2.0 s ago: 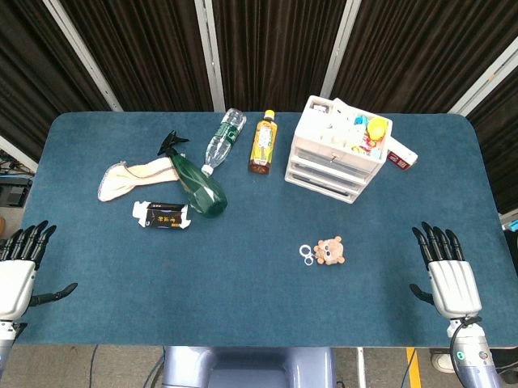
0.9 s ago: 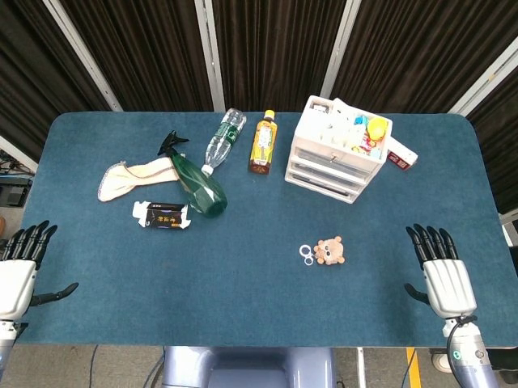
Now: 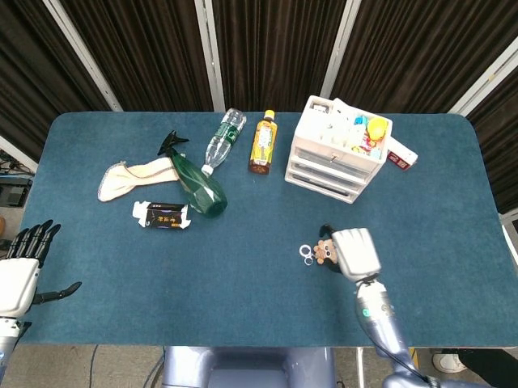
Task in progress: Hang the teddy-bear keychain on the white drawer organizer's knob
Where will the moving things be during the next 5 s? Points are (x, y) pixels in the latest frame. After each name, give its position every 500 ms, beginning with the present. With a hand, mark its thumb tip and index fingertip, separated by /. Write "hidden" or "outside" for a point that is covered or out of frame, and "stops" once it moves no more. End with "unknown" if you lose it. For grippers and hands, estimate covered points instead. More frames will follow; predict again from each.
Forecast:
right robot hand: (325, 260)/(321, 234) (301, 260)/(297, 241) (300, 258)/(298, 243) (300, 256)/(297, 245) (298, 255)/(295, 249) (297, 254)/(294, 248) (300, 253)/(297, 247) (302, 253)/(299, 247) (304, 254)/(302, 249) stops

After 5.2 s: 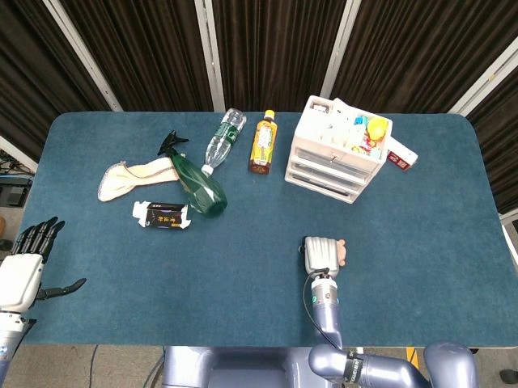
teddy-bear keychain: (327, 253) (327, 252) (326, 252) (326, 251) (323, 243) (311, 224) (322, 202) (320, 185) (320, 178) stops
right robot hand: (304, 254)/(303, 250) (305, 254)/(303, 249) (306, 252)/(304, 248) (306, 250)/(304, 246) (308, 241)/(306, 236) (316, 213)/(316, 206) (326, 188)/(326, 182) (328, 176)/(328, 170) (329, 168)/(330, 162) stops

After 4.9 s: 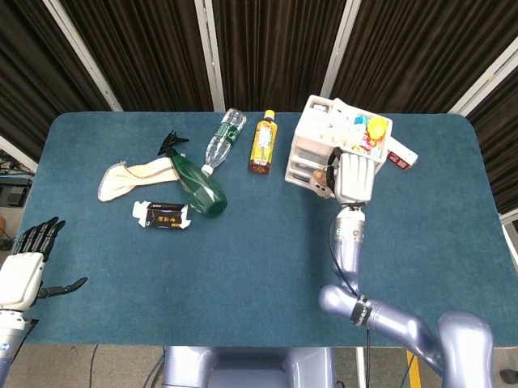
right robot hand: (330, 167)/(330, 161) (329, 164)/(329, 158) (328, 161)/(329, 155) (321, 171)/(320, 162) (325, 167)/(324, 159) (328, 167)/(325, 159) (324, 167)/(321, 158) (327, 164)/(324, 154) stops

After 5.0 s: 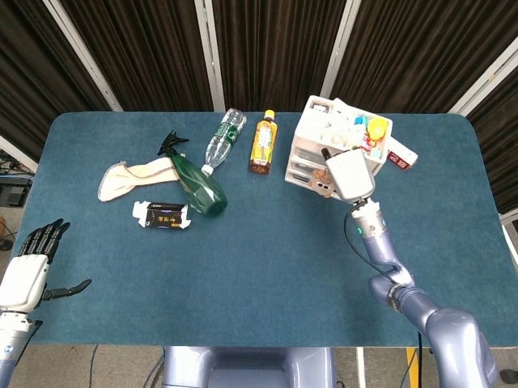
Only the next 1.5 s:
right robot hand: (329, 166)/(325, 151) (325, 167)/(320, 151) (324, 166)/(318, 150) (324, 166)/(315, 144)

